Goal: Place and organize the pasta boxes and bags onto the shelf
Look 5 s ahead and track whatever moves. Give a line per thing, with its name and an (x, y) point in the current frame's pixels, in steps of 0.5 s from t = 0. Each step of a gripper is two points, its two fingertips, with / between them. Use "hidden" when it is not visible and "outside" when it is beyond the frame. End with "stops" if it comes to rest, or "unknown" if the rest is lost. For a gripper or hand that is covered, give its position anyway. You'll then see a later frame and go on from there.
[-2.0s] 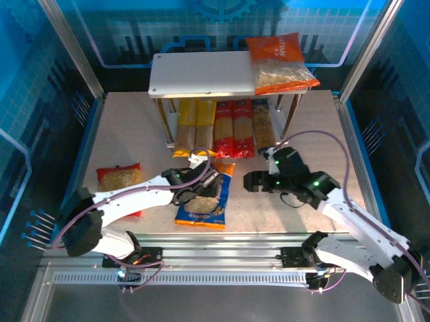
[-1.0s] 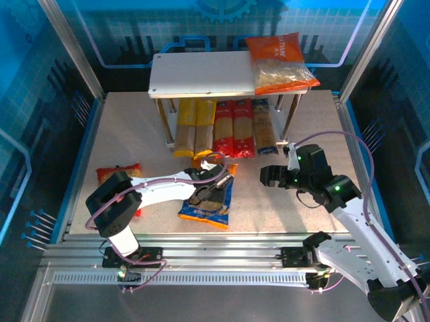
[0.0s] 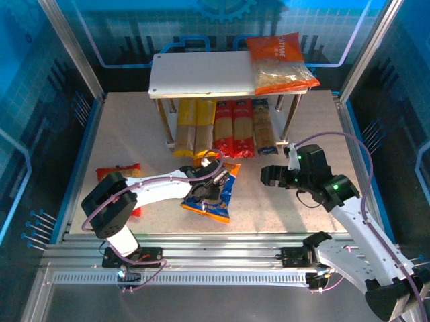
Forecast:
blue and orange pasta bag: (210, 191) (207, 198) (206, 191) (206, 163) (206, 121) (211, 86) (218, 67) (222, 59) (225, 59) (227, 59) (229, 62)
robot's left gripper: (208, 191)/(212, 192) (208, 199)/(208, 199) (204, 196)/(204, 196) (203, 162)/(203, 162) (202, 118)/(202, 118) (206, 85)/(206, 85) (217, 61)/(217, 61) (215, 54)/(215, 54) (223, 55)/(223, 55) (225, 52)/(225, 52) (219, 49)/(239, 54)
robot's right gripper: (263, 173)/(281, 174) (264, 172)/(283, 173) (265, 172)/(283, 173) (264, 171)/(282, 172) (263, 170)/(281, 172) (262, 170)/(280, 171) (259, 163)/(277, 163) (259, 163)/(277, 163) stops

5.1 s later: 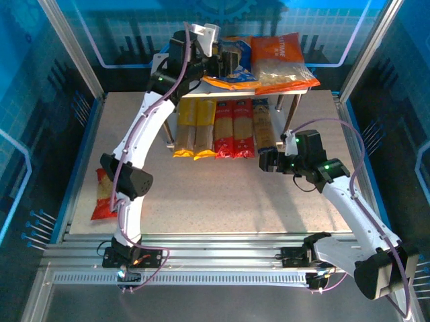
red pasta bag: (118, 191) (118, 191) (118, 191) (118, 191) (118, 191) (118, 191) (118, 191) (118, 191) (118, 191) (123, 186) (136, 176)
robot's left gripper: (217, 51)/(235, 56) (195, 45)/(215, 50) (204, 67)/(220, 73) (193, 69)/(217, 76) (161, 82)/(189, 88) (126, 169)/(154, 166) (120, 188)/(145, 176) (107, 190)/(128, 174) (116, 197)/(134, 179) (125, 191)/(143, 175) (142, 181)/(161, 168)
robot's right gripper: (261, 160)/(279, 161) (261, 161)/(278, 162) (262, 160)/(279, 161) (262, 160)/(279, 161) (256, 162)/(271, 162) (214, 190)/(227, 185) (215, 186)/(226, 179) (227, 178)/(239, 173) (228, 179)/(240, 174) stops

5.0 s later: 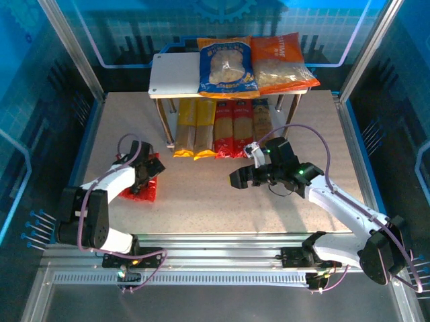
red pasta bag: (136, 176) (152, 176) (155, 187) (155, 187) (155, 187) (155, 187) (154, 187) (154, 186) (155, 186) (155, 185) (150, 172)
robot's left gripper: (140, 183)/(158, 169) (155, 183)/(173, 169) (149, 189)/(169, 175) (139, 184)/(164, 176) (145, 187)/(169, 182) (146, 186)/(170, 183) (144, 186)/(168, 183) (151, 186)/(168, 185) (160, 183)/(161, 183) (158, 183)/(160, 183) (152, 175)/(153, 174)

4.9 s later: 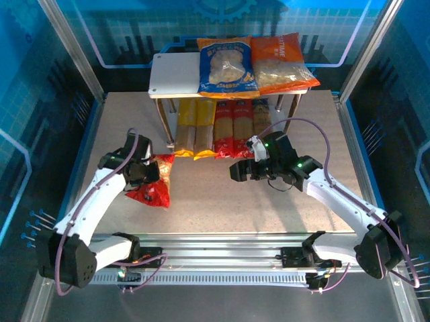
red pasta bag: (152, 180) (146, 148) (158, 96) (165, 65) (170, 58) (174, 59) (177, 62) stops
robot's left gripper: (153, 177)/(154, 177) (141, 147)/(143, 147) (150, 91)/(152, 90) (160, 62)/(162, 62) (165, 53)/(167, 53) (172, 55)/(175, 55) (174, 57)/(193, 50) (171, 57)/(186, 53) (157, 59)/(170, 57) (156, 77)/(168, 76) (158, 81)/(170, 80)

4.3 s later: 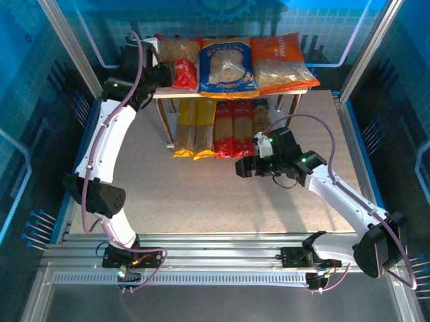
robot's left gripper: (158, 72)/(170, 71) (156, 81)/(168, 80) (160, 80)/(172, 79) (149, 106)/(163, 105) (135, 160)/(159, 156) (125, 163)/(149, 155) (128, 160)/(151, 155) (142, 152)/(164, 152) stops
robot's right gripper: (237, 168)/(252, 167) (237, 168)/(252, 167) (236, 169)/(252, 167) (245, 165)/(262, 164) (282, 155)/(302, 157) (294, 159)/(318, 165) (294, 157)/(318, 164) (297, 155)/(321, 161) (294, 160)/(318, 164) (285, 151)/(309, 151) (283, 149)/(306, 148)

